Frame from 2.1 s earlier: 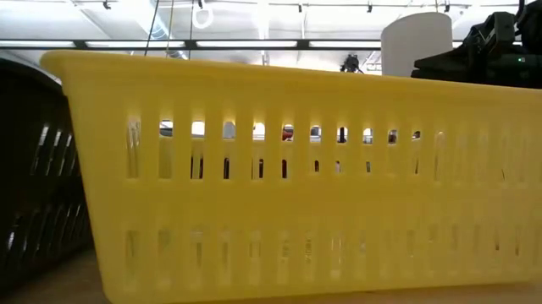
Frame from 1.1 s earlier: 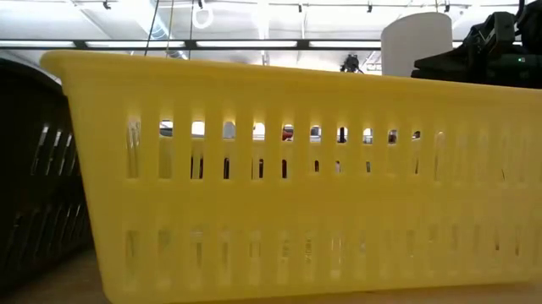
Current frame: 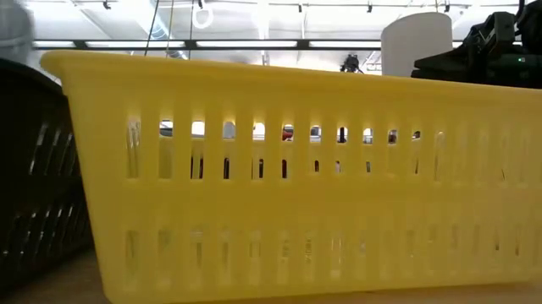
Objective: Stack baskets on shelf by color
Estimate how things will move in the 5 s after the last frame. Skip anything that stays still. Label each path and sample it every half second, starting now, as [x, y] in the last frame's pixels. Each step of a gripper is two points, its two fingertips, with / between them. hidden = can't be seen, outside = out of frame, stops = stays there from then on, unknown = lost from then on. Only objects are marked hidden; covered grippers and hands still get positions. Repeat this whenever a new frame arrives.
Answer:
gray translucent basket: [0, 38] [87, 50] [164, 83] [166, 97] [169, 119] [171, 141] [174, 159] stops
left gripper: outside [90, 49]/[85, 44] [181, 74]/[173, 69] [179, 90]/[172, 84] [187, 98]/[179, 90] [194, 107]/[186, 96] [209, 110]/[197, 99] [256, 89]/[225, 85] [303, 69]/[253, 71] [287, 66]/[233, 68] [228, 75]/[180, 72]

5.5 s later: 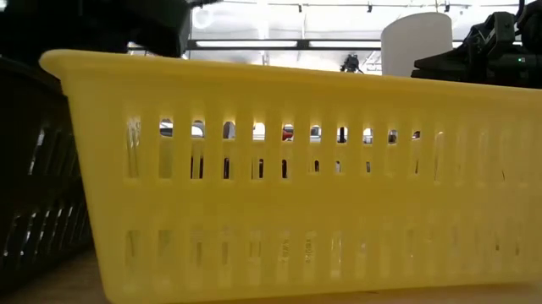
yellow slotted basket: [318, 179] [318, 179] [318, 179] [318, 179] [318, 179] [315, 178] [303, 172] [302, 169] stops
black slotted basket: [34, 169] [35, 170] [51, 118] [101, 54] [220, 78] [236, 99] [243, 118] [247, 140] [252, 161] [252, 165] [252, 165]
left gripper: [169, 84]/[127, 76] [121, 106]/[103, 97] [98, 74]/[90, 67] [121, 23]/[115, 17] [236, 35]/[241, 27] [256, 54]/[262, 48] [251, 85]/[257, 80] [263, 95]/[274, 87] [280, 100]/[296, 88] [305, 101]/[326, 93] [318, 110]/[339, 120]

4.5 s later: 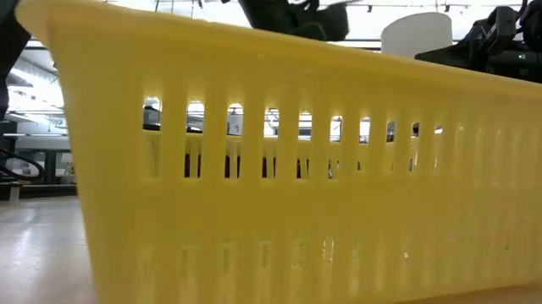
gray translucent basket: hidden hidden hidden hidden hidden [374, 134] [334, 90] [246, 64] [173, 65] [154, 71] [85, 56]
left gripper: [305, 101]/[326, 93] [318, 110]/[339, 120] [307, 122]/[339, 122] [305, 137]/[340, 137] [325, 148]/[340, 146] [316, 127]/[322, 125] [275, 79]/[281, 75] [219, 24]/[224, 20] [185, 35]/[191, 31] [180, 55]/[186, 51] [107, 35]/[115, 31]

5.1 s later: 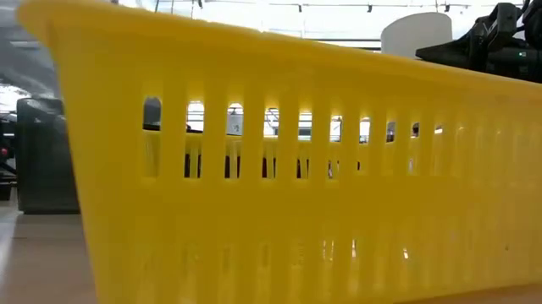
gray translucent basket: [68, 52] [119, 25] [72, 8] [13, 60] [2, 133] [6, 178] [8, 186] stops

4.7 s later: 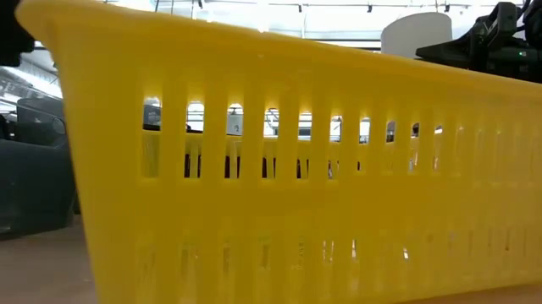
gray translucent basket: [8, 186] [8, 186] [21, 171] [15, 127] [88, 32] [107, 41] [97, 80] [90, 113] [84, 131] stops
left gripper: outside outside outside outside outside [59, 21]/[68, 19] [50, 49]/[59, 46] [42, 80]/[53, 77] outside outside outside

